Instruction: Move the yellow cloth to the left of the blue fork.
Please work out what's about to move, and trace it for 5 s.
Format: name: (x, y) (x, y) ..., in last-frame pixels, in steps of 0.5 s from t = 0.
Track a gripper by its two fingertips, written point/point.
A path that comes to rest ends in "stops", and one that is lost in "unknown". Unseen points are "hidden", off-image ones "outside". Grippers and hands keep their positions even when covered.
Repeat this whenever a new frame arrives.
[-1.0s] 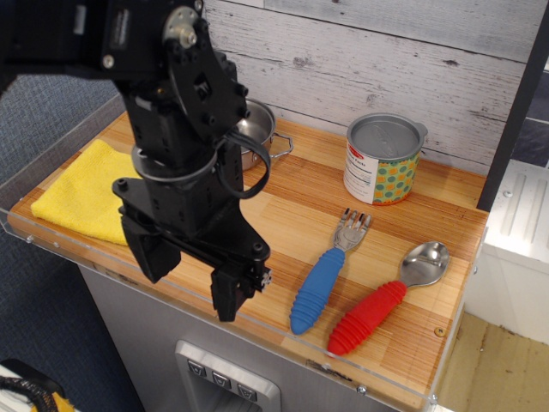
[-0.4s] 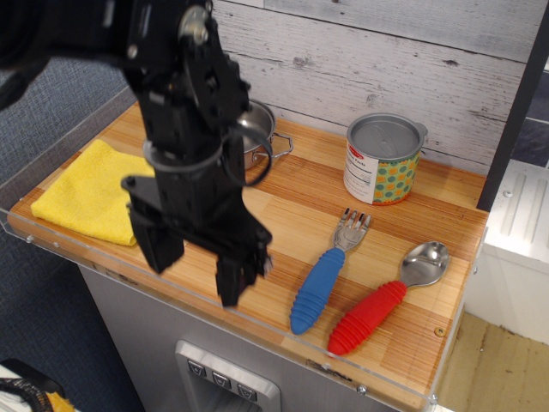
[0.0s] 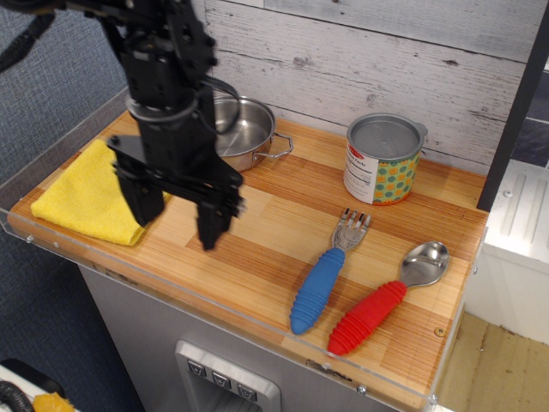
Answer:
yellow cloth: (109, 192) (109, 192) (109, 192) (110, 192) (118, 190) (129, 197) (156, 211) (187, 219) (214, 224) (233, 228) (242, 231)
black gripper: (147, 223)/(209, 249) (105, 194)/(157, 208) (92, 186)/(108, 191) (102, 192)/(111, 195) (111, 191)/(119, 194) (122, 198)/(132, 201) (148, 210)/(159, 213) (180, 216)/(190, 218) (209, 221)/(219, 223) (228, 228)/(238, 231) (237, 235)/(247, 239)

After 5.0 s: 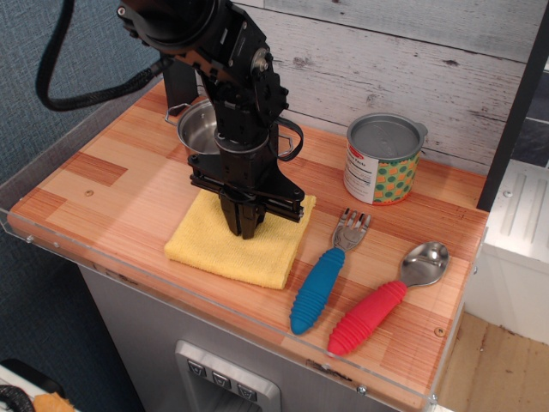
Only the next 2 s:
yellow cloth: (242, 231) (237, 237) (231, 242) stops
black gripper: (237, 235)/(247, 239) (230, 238)/(241, 242) (220, 232)/(242, 243) (207, 197)/(259, 223) (234, 161)/(293, 186)

